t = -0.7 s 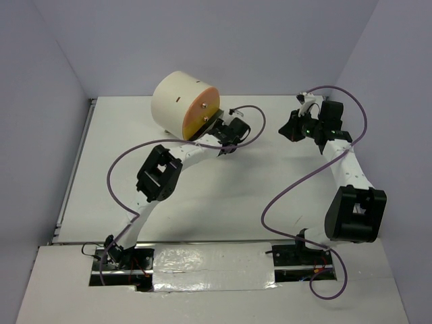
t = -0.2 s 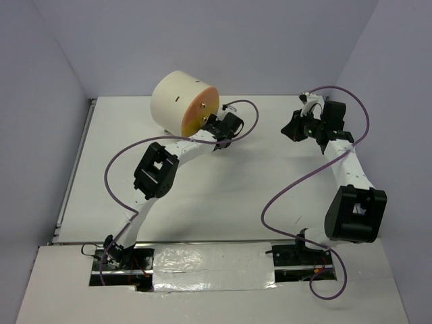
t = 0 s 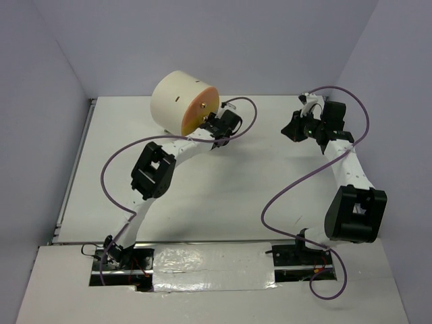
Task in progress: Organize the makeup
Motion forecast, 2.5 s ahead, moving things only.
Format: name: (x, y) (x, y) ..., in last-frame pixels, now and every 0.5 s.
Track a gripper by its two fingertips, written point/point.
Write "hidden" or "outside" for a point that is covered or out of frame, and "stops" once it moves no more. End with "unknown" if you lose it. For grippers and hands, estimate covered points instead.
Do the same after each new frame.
robot's left gripper: (203, 130)/(210, 133) (205, 120)/(226, 127) (189, 144)/(210, 150) (161, 151)/(182, 153) (158, 153)/(180, 155) (158, 153)/(179, 155)
robot's right gripper: (282, 131)/(282, 131) (282, 135)/(283, 135) (271, 146)/(286, 135) (281, 139)/(299, 126) (284, 141)/(305, 129) (282, 146)/(304, 137)

